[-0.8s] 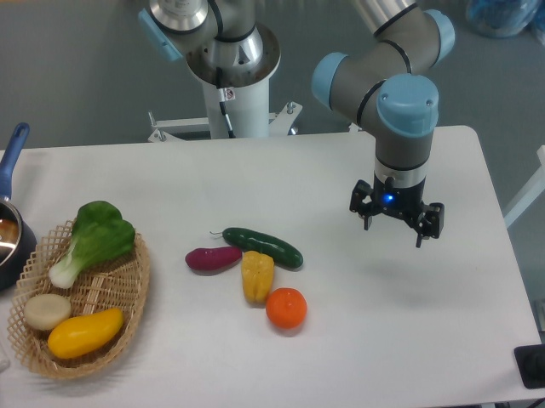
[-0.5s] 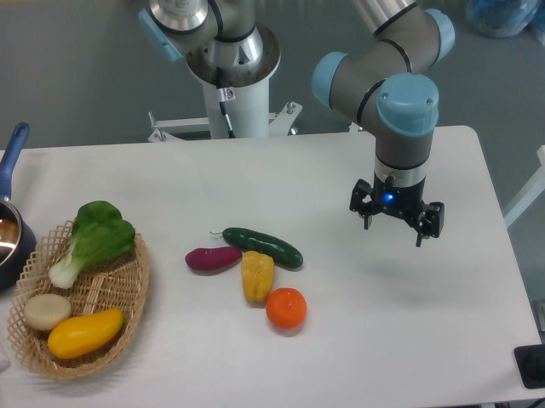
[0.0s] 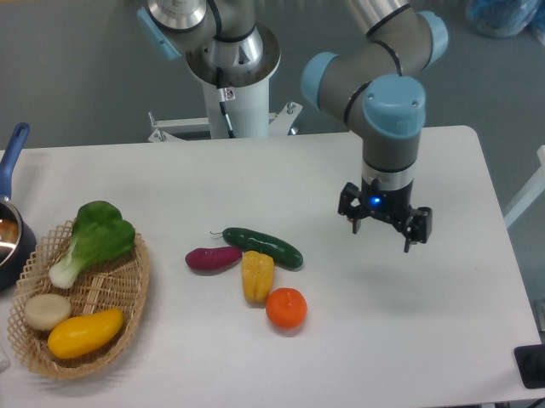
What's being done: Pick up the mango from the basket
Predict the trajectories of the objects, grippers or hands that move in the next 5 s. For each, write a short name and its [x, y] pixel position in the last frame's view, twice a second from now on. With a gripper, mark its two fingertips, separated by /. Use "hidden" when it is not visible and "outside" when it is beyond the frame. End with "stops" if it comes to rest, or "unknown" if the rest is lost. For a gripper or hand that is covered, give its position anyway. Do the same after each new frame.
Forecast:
yellow mango: [85, 333] [85, 333] [85, 333] [85, 333] [85, 333] [85, 333] [85, 333] [82, 337] [72, 335] [100, 321] [244, 308]
gripper: [414, 243]/[366, 227] [358, 257]/[308, 246] [242, 281]/[197, 265] [142, 322]/[104, 297] [109, 343]/[73, 315] [113, 340]/[78, 312] [118, 342]/[84, 315] [121, 350]/[88, 323] [105, 340]/[96, 333] [121, 318]/[107, 310] [271, 305]/[255, 300]

